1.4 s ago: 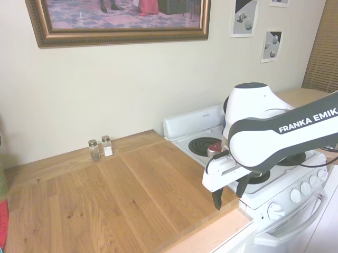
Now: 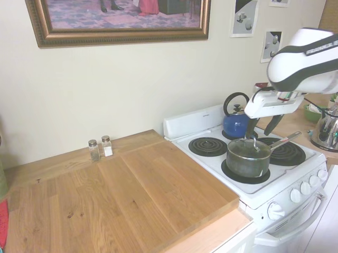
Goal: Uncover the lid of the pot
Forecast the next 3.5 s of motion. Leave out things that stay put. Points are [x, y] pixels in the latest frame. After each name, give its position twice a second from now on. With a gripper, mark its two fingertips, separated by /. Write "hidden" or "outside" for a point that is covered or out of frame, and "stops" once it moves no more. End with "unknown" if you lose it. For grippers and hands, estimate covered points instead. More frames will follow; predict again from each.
glass pot lid with metal handle: [249, 148] [249, 148] [249, 148] [250, 148] [234, 145] [216, 146] [201, 161] [186, 175]
robot gripper: [247, 138]/[266, 135] [245, 139]/[255, 138] [245, 139]/[250, 139] [248, 140]/[251, 139] [233, 136]/[237, 135] [215, 135]/[219, 134] [200, 151]/[204, 150] [186, 167]/[189, 165]

